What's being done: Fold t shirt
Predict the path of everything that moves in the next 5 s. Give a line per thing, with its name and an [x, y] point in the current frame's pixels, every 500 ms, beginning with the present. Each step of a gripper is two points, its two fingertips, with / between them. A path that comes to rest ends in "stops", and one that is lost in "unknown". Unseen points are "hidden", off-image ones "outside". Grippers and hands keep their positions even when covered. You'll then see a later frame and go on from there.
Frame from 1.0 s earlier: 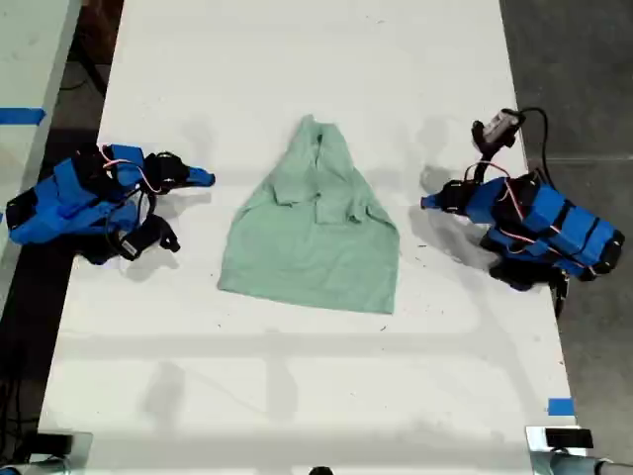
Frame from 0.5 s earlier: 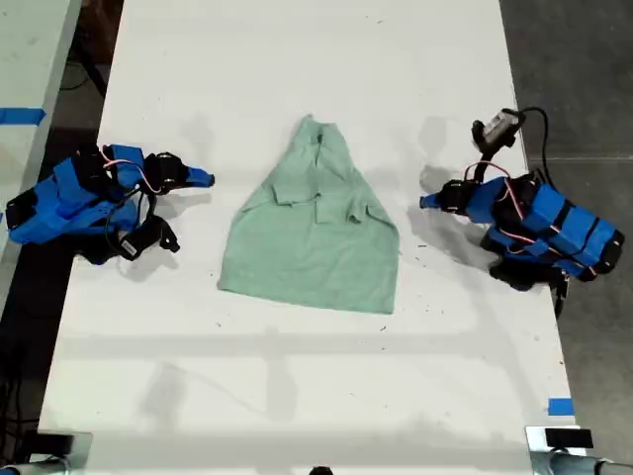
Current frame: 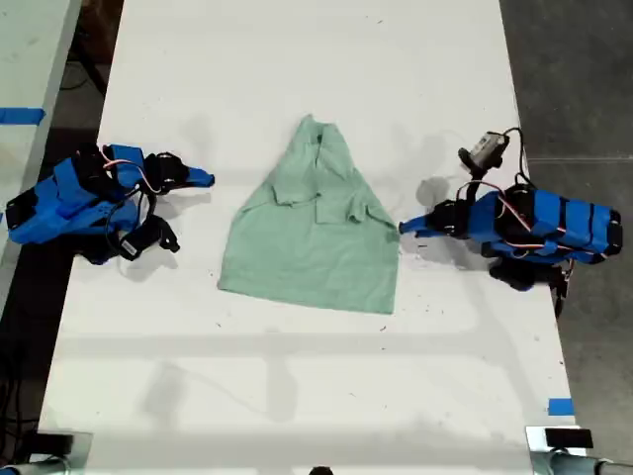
green t-shirt: [314, 233] [314, 233] [314, 233] [319, 234] [333, 238] [322, 237] stops
robot's right gripper: [414, 230]/[423, 235] [423, 229]/[434, 232] [410, 256]/[425, 258] [394, 261]/[397, 261] [379, 248]/[381, 248] [342, 261]/[356, 258] [402, 234]/[404, 234] [416, 238]/[417, 238] [418, 239]/[419, 239] stops

